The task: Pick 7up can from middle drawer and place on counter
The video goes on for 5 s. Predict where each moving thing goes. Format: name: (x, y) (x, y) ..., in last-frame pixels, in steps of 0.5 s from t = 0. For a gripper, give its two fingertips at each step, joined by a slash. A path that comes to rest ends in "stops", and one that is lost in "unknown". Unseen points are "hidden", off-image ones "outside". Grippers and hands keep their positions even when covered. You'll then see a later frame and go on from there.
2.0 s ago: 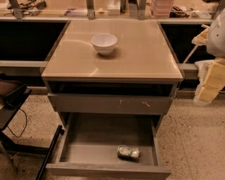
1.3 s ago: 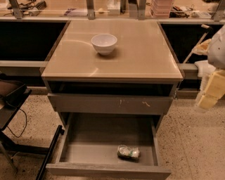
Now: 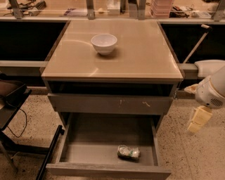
robot gripper: (189, 133)/(185, 89) (179, 149)/(176, 104) (161, 159)/(164, 115) (141, 165)/(149, 126) (134, 167)/(145, 130) (133, 160)/(151, 125) (136, 149)/(155, 117) (139, 149)/(158, 119) (144, 147)/(162, 122) (146, 149)/(163, 126) (141, 156)/(155, 131)

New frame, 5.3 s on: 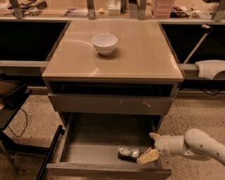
robot gripper: (138, 162)/(150, 134) (135, 160)/(147, 133) (129, 153)/(139, 129) (127, 155)/(139, 129) (124, 157)/(138, 130) (122, 158)/(137, 130) (122, 156)/(139, 128) (124, 152)/(142, 126) (124, 152)/(142, 126) (121, 160)/(140, 133) (120, 160)/(139, 134)

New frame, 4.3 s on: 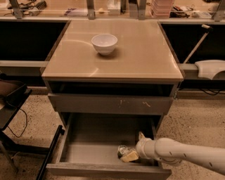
crumpled 7up can: (129, 152) (129, 152) (129, 152) (129, 152) (127, 151) (127, 149) (133, 140) (143, 126) (157, 109) (167, 98) (167, 87)
robot gripper: (121, 160)/(140, 132) (121, 160)/(139, 133) (120, 159)/(138, 135) (120, 158)/(136, 138) (121, 155)/(132, 141) (123, 153)/(130, 142) (129, 144)/(135, 133) (138, 130)/(145, 119) (152, 113)/(160, 102) (161, 102)/(171, 90) (161, 92)/(171, 76)

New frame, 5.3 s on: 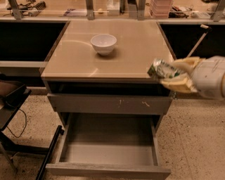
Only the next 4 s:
crumpled 7up can: (167, 75) (179, 47) (191, 19) (184, 5) (155, 22) (143, 40) (149, 56) (148, 55) (149, 53)
robot gripper: (161, 82)/(171, 63) (174, 52)/(185, 39) (188, 22)/(198, 16) (180, 8)/(189, 0) (151, 25)/(158, 12) (140, 43)/(146, 30) (146, 59)/(152, 47) (145, 58)/(151, 46) (146, 57)/(153, 45)

